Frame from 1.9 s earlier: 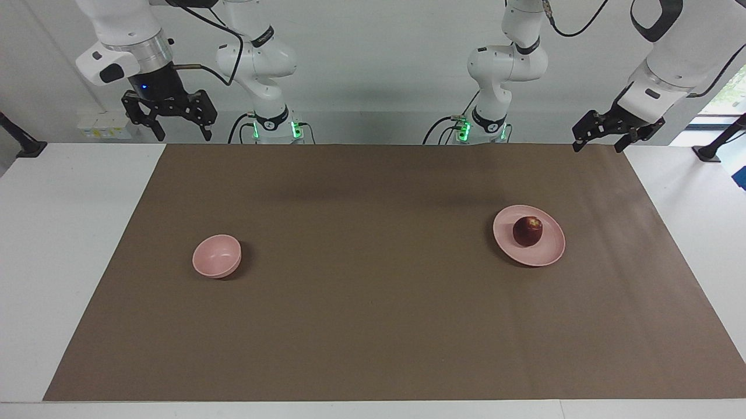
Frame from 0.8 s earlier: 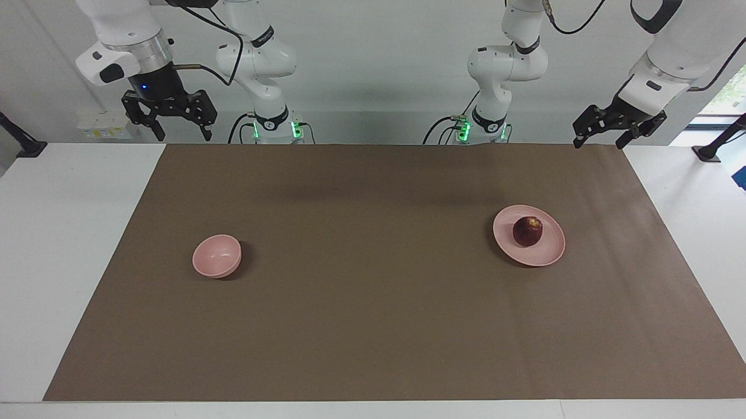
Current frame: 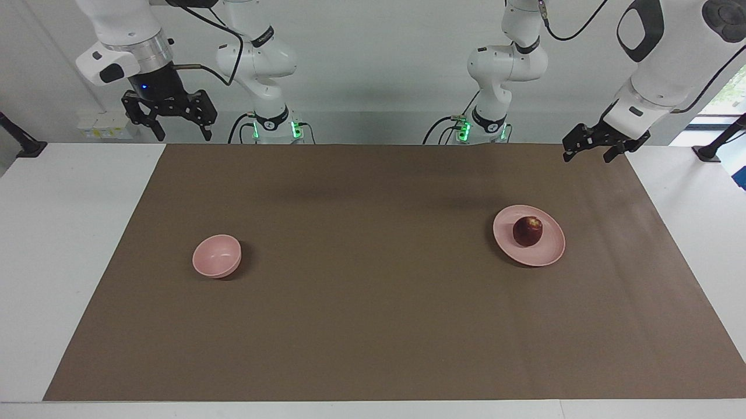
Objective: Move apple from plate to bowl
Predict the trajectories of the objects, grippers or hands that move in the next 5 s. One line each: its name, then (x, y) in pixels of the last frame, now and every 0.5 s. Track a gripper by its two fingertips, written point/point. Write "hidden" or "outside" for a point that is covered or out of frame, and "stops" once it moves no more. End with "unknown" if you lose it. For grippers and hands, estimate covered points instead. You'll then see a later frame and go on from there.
dark red apple: (527, 230) (527, 230) (527, 230) (527, 230) (528, 230) (529, 224) (531, 220) (529, 214) (510, 199) (472, 184) (436, 174)
robot's left gripper: (563, 169)/(599, 170) (547, 194)/(581, 194) (532, 222)/(564, 222) (519, 235)/(550, 235) (516, 231)/(545, 230) (517, 225)/(540, 222) (522, 218)/(545, 215) (513, 208)/(535, 205) (500, 195)/(520, 192) (464, 187)/(479, 177) (428, 178)/(440, 165)
robot's right gripper: (164, 137)/(208, 138) (164, 137)/(208, 138) (164, 137)/(208, 138) (164, 137)/(208, 138) (164, 137)/(208, 138) (164, 137)/(208, 138) (164, 137)/(208, 138) (164, 137)/(208, 138) (176, 139)/(219, 135) (215, 144)/(252, 130) (263, 154)/(290, 134)

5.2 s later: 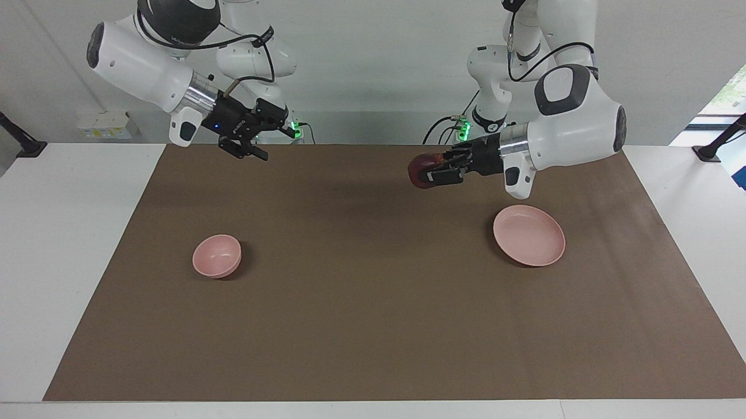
dark red apple: (425, 171) (385, 151) (372, 144) (357, 142) (340, 141) (335, 141) (331, 143) (319, 144) (287, 158) (238, 197) (212, 233)
robot's left gripper: (413, 174)/(423, 158) (375, 154)/(385, 136) (364, 154)/(371, 132) (341, 155)/(346, 130) (339, 154)/(344, 129) (331, 153)/(334, 128) (329, 155)/(332, 129) (334, 166)/(335, 132) (356, 191)/(357, 161) (401, 207)/(408, 184) (434, 209)/(451, 197)
robot's right gripper: (276, 159)/(300, 138) (311, 163)/(329, 144) (322, 159)/(338, 143) (330, 155)/(345, 143) (327, 157)/(341, 146) (330, 158)/(345, 147) (329, 159)/(343, 149) (321, 160)/(336, 151) (285, 163)/(300, 152) (228, 208)/(253, 200) (197, 246)/(230, 235)

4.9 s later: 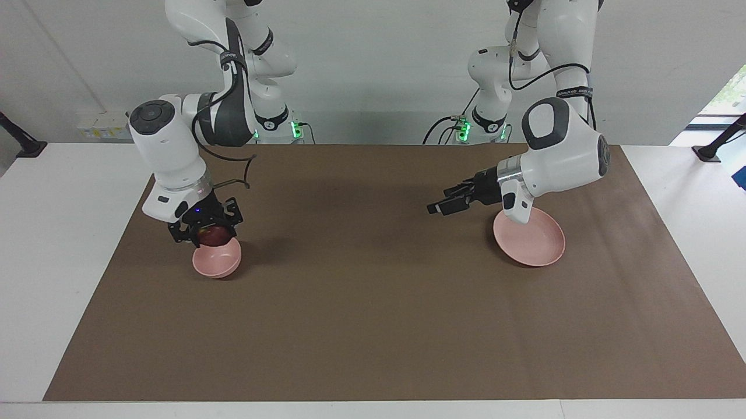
dark red apple: (213, 232) (205, 243) (207, 248) (212, 253) stops
robot's left gripper: (431, 210)/(445, 196) (462, 210)/(488, 206) (486, 214)/(517, 210) (517, 207)/(550, 205) (527, 178)/(562, 178) (530, 173)/(565, 173) (540, 173)/(575, 172) (573, 165)/(611, 164) (573, 160)/(612, 161) (564, 158)/(604, 159) (567, 157)/(607, 158)
robot's right gripper: (199, 244)/(232, 234) (188, 259)/(220, 247) (193, 262)/(225, 250) (198, 264)/(229, 253) (199, 266)/(229, 254) (198, 266)/(228, 255) (199, 265)/(228, 255) (199, 264)/(229, 254) (198, 264)/(230, 254) (197, 265)/(231, 253) (194, 254)/(231, 246)

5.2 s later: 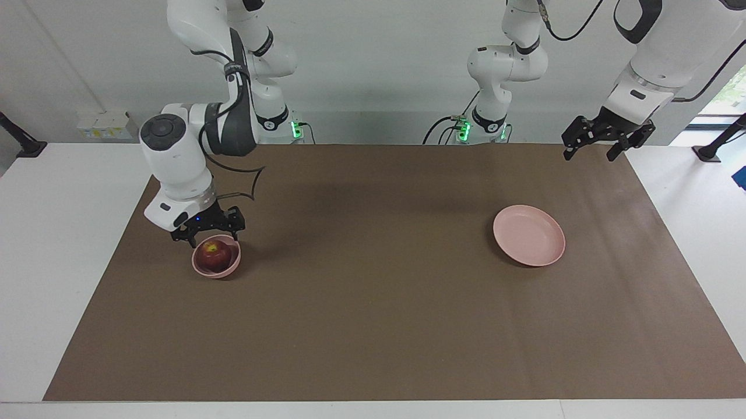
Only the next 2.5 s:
robot's right gripper: (195, 244)/(233, 237) (160, 195)/(203, 193) (160, 128)/(202, 130) (177, 129)/(216, 133) (174, 138)/(215, 139) (168, 145)/(210, 146)

